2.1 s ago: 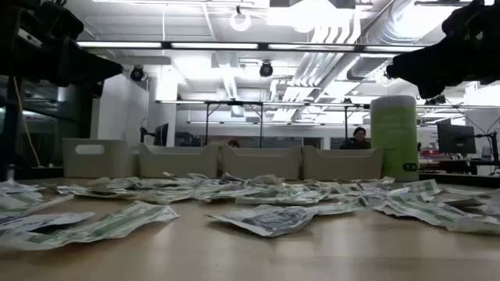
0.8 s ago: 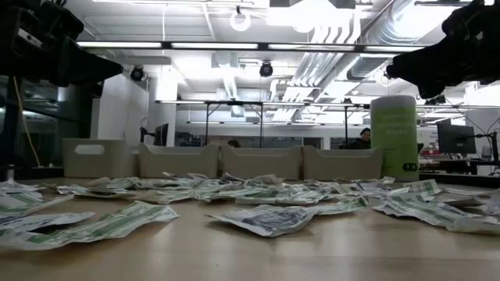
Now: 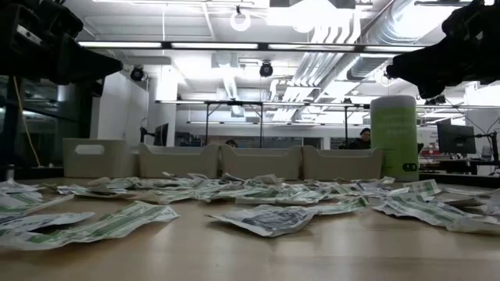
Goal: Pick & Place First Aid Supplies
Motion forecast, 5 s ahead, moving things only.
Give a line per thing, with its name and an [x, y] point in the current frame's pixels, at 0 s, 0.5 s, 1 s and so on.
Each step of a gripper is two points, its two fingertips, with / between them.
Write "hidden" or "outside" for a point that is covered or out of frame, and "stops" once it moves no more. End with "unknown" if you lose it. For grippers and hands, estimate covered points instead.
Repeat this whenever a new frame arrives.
robot's right gripper: [393, 62]/[387, 69] [394, 54]/[387, 64] [395, 33]/[389, 41] [378, 72]/[384, 75] [375, 99]/[385, 108] [385, 141]/[398, 151] [381, 165]/[395, 174] [368, 175]/[381, 184] [371, 177]/[381, 183] stops

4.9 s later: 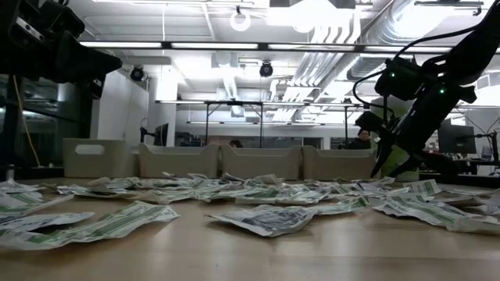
thin bandage packet: [362, 183] [362, 183] [342, 170] [313, 134] [323, 130] [334, 149] [334, 160] hidden hidden hidden hidden
robot's right gripper: [372, 178]/[380, 182] [376, 180]/[377, 181] [354, 160]/[354, 160] [324, 118]/[324, 118] [335, 115]/[335, 115] [336, 139]/[336, 139] [339, 149]/[339, 149] [330, 139]/[340, 146] [355, 145]/[367, 151] [368, 168]/[382, 173] [365, 181]/[378, 185]

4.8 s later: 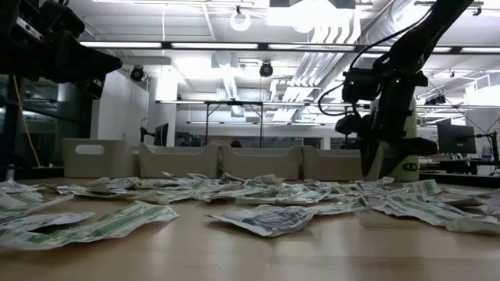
white and blue wipe packet: [377, 184] [377, 184] [374, 184] [364, 180] [347, 168] [332, 154] [317, 140] [308, 125] [295, 118] [278, 127] [275, 145]
green-striped bandage packet: [358, 189] [358, 189] [357, 189] [352, 187] [343, 180] [336, 171] [328, 162] [332, 176] [334, 185] stops
robot's right gripper: [366, 177]/[379, 181] [368, 183]/[377, 185] [372, 187]/[372, 187] [358, 167]/[358, 167] [344, 154]/[344, 154] [332, 145]/[332, 145] [326, 125]/[326, 125] [321, 109]/[321, 109] [304, 109]/[304, 109] [281, 117]/[281, 117] [288, 142]/[288, 142]

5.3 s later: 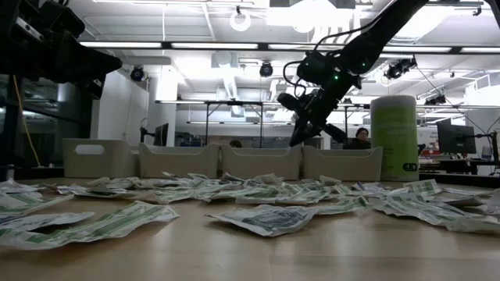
green-striped bandage packet: [334, 185] [334, 185] [334, 185] [334, 185] [334, 185] [332, 185] [329, 184] [326, 183] [327, 176] [314, 158] [325, 140]
robot's right gripper: [291, 145]/[291, 145] [290, 145]/[294, 148] [304, 127]/[310, 131] [319, 128]/[321, 132] [336, 165]/[335, 166] [334, 174]/[332, 173] [331, 187]/[330, 186] [337, 197]/[337, 197] [338, 183]/[338, 183] [320, 148]/[320, 148] [324, 128]/[324, 128]

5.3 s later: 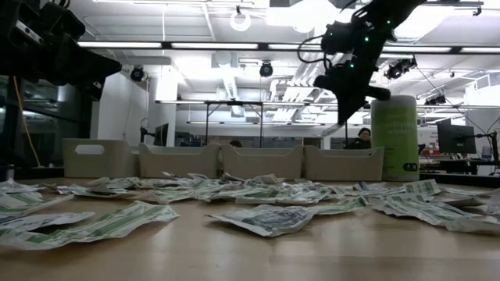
green-striped bandage packet: [331, 130] [332, 146] hidden hidden hidden hidden hidden hidden hidden hidden hidden
robot's right gripper: [341, 124]/[341, 124] [345, 140]/[345, 140] [336, 144]/[342, 144] [320, 132]/[329, 133] [369, 118]/[369, 119] [442, 113]/[436, 116] [444, 145]/[443, 150] [428, 170]/[431, 172] [427, 181]/[427, 181] [429, 192]/[430, 191] [435, 205]/[438, 203]

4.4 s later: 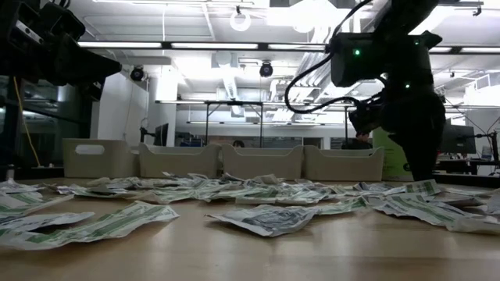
small flat packet: [429, 190] [429, 190] [422, 174] [402, 152] [347, 123] [335, 140] [331, 154] hidden hidden hidden hidden
robot's right gripper: [427, 188]/[428, 187] [435, 205]/[438, 202] [439, 201]/[440, 201] [396, 141]/[396, 141] [350, 124]/[350, 124] [335, 143]/[335, 143] [330, 158]/[330, 158] [332, 159]/[329, 157] [363, 127]/[363, 128] [444, 124]/[444, 128] [485, 170]/outside

